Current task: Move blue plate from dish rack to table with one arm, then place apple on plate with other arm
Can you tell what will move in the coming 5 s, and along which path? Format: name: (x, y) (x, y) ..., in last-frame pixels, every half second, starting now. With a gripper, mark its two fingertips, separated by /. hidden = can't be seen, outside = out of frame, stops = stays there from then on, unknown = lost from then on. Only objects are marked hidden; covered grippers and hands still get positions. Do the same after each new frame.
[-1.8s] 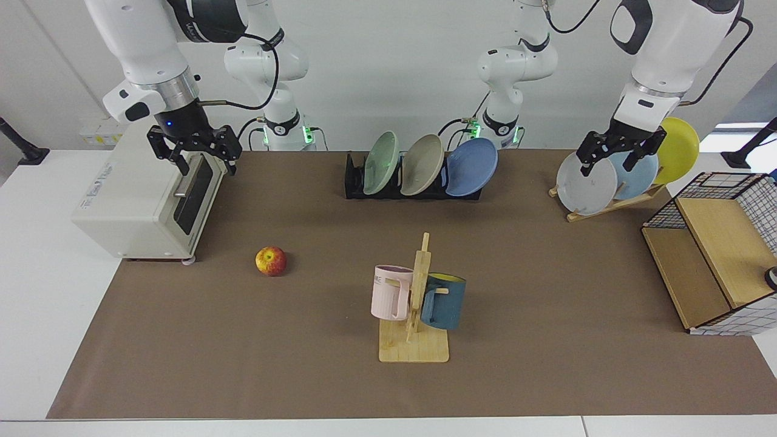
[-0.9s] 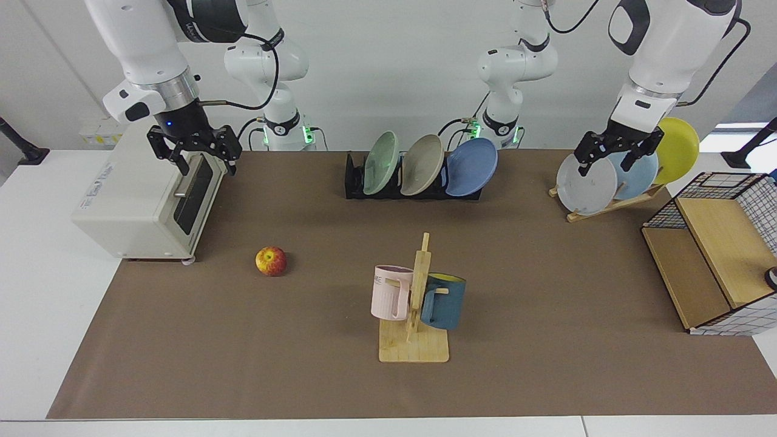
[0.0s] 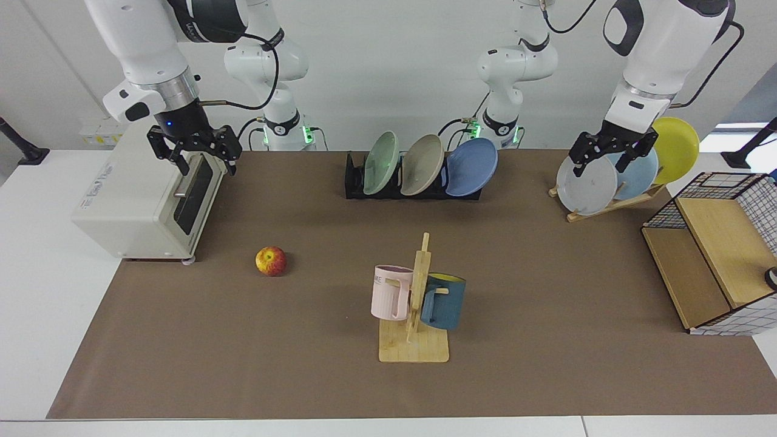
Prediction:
blue plate: (470, 168) (470, 168) (470, 168) (470, 168) (470, 168) (470, 168) (470, 168) (483, 168) (497, 194) (488, 225) (450, 241)
robot's left gripper: (578, 176)/(618, 172) (555, 163)/(597, 155) (496, 140)/(532, 127) (492, 160)/(521, 149) (486, 167)/(514, 156) (493, 166)/(500, 163) (496, 164)/(499, 163) (508, 153)/(510, 152) (525, 156)/(527, 154) (524, 218)/(526, 217) (461, 241)/(463, 241)
robot's right gripper: (189, 174)/(233, 174) (189, 174)/(233, 174) (189, 174)/(233, 174) (189, 174)/(233, 174) (189, 174)/(233, 174) (192, 172)/(235, 172) (204, 195)/(247, 194) (237, 255)/(275, 253) (249, 264)/(283, 262) (255, 267)/(287, 266) (259, 269)/(285, 268)

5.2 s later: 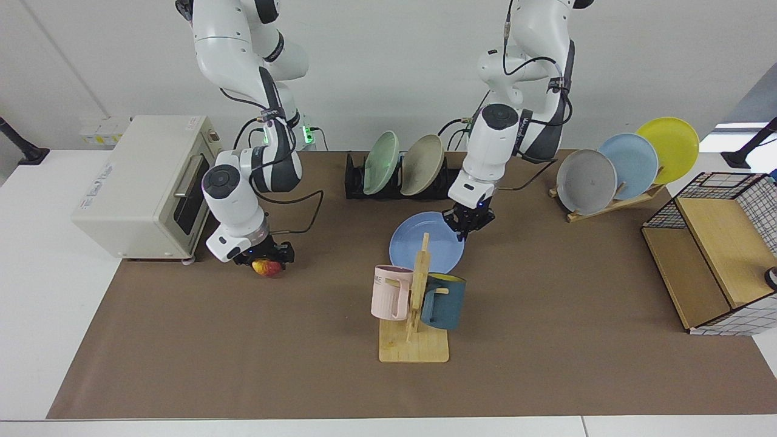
blue plate: (426, 244) (419, 240) (407, 231) stops
red-yellow apple: (267, 263) (257, 248) (230, 205) (237, 205) (261, 204) (322, 202) (385, 207) (405, 219) (404, 226) stops
robot's left gripper: (449, 236)/(451, 236) (437, 228)/(439, 228) (433, 228)/(446, 228) (451, 233)/(482, 230) (532, 210)/(570, 202) (581, 187)/(621, 180) (574, 183)/(615, 178) (571, 181)/(612, 176) (568, 171)/(607, 168) (574, 168)/(614, 167) (576, 167)/(616, 165)
robot's right gripper: (252, 265)/(279, 263) (225, 226)/(256, 225) (221, 213)/(253, 213) (223, 214)/(254, 213) (233, 214)/(264, 213) (315, 209)/(344, 212) (381, 207)/(407, 212) (393, 229)/(416, 236) (387, 223)/(417, 233) (309, 217)/(346, 221) (200, 202)/(241, 201)

